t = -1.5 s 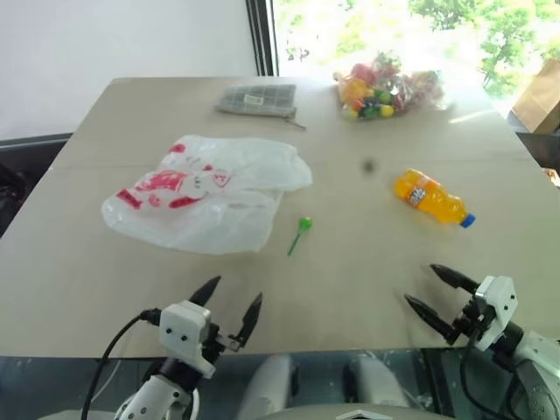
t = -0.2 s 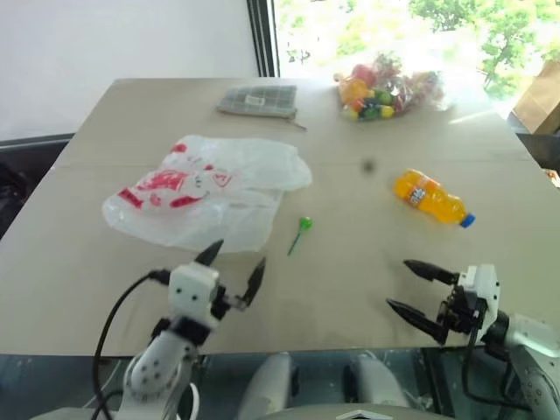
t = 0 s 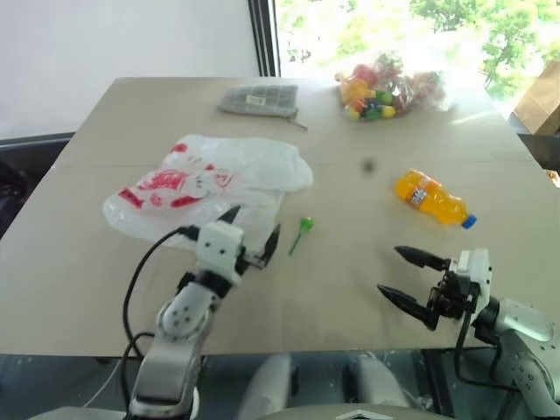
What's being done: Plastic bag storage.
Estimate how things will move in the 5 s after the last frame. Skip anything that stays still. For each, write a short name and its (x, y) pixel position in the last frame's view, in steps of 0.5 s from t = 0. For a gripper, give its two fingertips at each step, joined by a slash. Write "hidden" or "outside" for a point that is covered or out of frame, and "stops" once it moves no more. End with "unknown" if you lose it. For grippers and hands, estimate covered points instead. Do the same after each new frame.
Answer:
white plastic bag with red print: (209, 192) (204, 190) (200, 188) (193, 187) (182, 191) (182, 191) (214, 191) (209, 191) (185, 187) (190, 205) (189, 206)
green lollipop: (301, 234) (301, 234) (301, 234) (301, 234) (296, 234) (294, 236) (263, 225) (254, 190) (258, 164) (279, 185) (283, 186)
orange soda bottle with blue cap: (433, 198) (433, 198) (433, 198) (433, 198) (423, 194) (423, 194) (423, 194) (419, 192) stops
left gripper: (241, 205)/(280, 224) (228, 199)/(255, 211) (214, 194)/(229, 198) (185, 194)/(191, 192) (185, 209)/(191, 207) (181, 205)/(187, 203) (256, 192)/(261, 190) (274, 219)/(279, 218) (278, 230)/(283, 229) (254, 215)/(258, 213) (243, 212)/(249, 211)
right gripper: (377, 284)/(395, 248) (363, 276)/(380, 239) (350, 267)/(365, 231) (319, 256)/(333, 220) (280, 236)/(298, 209) (288, 225)/(294, 215) (257, 213)/(262, 204) (247, 181)/(252, 175) (249, 151)/(259, 146) (265, 166)/(291, 147) (290, 169)/(313, 143)

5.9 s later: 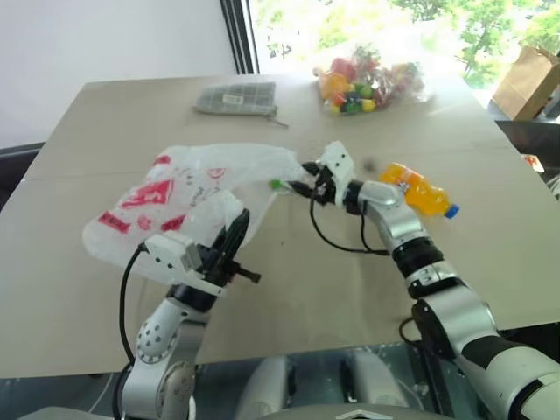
white plastic bag with red print: (191, 206) (257, 174) (286, 168) (294, 170) (299, 173) (298, 173) (298, 173) (293, 172) (287, 169) (282, 166) (282, 171)
green lollipop: (283, 186) (301, 175) hidden hidden hidden hidden hidden hidden hidden hidden hidden
orange soda bottle with blue cap: (417, 191) (417, 191) (419, 194) (424, 193) (427, 190) (428, 192) (440, 167) (418, 127) (351, 145) (283, 164) (281, 166)
left gripper: (244, 210)/(249, 209) (244, 187)/(249, 186) (239, 178)/(244, 177) (244, 186)/(249, 185) (250, 189)/(255, 188) (253, 188)/(257, 187) (253, 189)/(257, 188) (259, 194)/(263, 192) (268, 200)/(272, 198) (277, 206)/(281, 204) (272, 202)/(276, 201)
right gripper: (287, 182)/(301, 165) (364, 140)/(370, 134) (372, 154)/(392, 132) (395, 176)/(417, 151) (425, 205)/(443, 181) (420, 211)/(441, 183) (431, 188)/(453, 166) (409, 145)/(435, 123) (351, 147)/(376, 124) (293, 150)/(317, 125) (315, 171)/(328, 129)

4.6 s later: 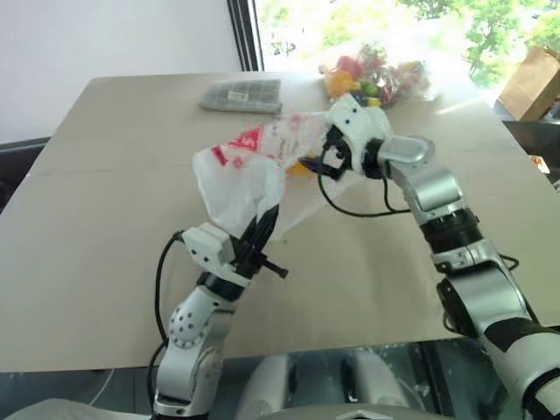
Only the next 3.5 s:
white plastic bag with red print: (282, 168) (282, 171) (288, 169) (291, 168) (293, 96) (299, 92) (291, 112) (270, 166)
orange soda bottle with blue cap: (283, 165) (281, 166) (288, 166) (289, 166) (322, 163) (339, 157) (317, 160) (305, 161)
left gripper: (275, 207)/(279, 205) (271, 201)/(276, 199) (267, 203)/(272, 202) (264, 203)/(269, 201) (157, 0)/(168, 0) (169, 0)/(178, 0) (148, 45)/(200, 49) (185, 253)/(222, 261)
right gripper: (297, 160)/(322, 131) (319, 173)/(329, 129) (348, 137)/(363, 110) (375, 156)/(384, 150) (416, 11)/(423, 7) (431, 9)/(437, 3) (403, 41)/(434, 36) (393, 217)/(403, 194)

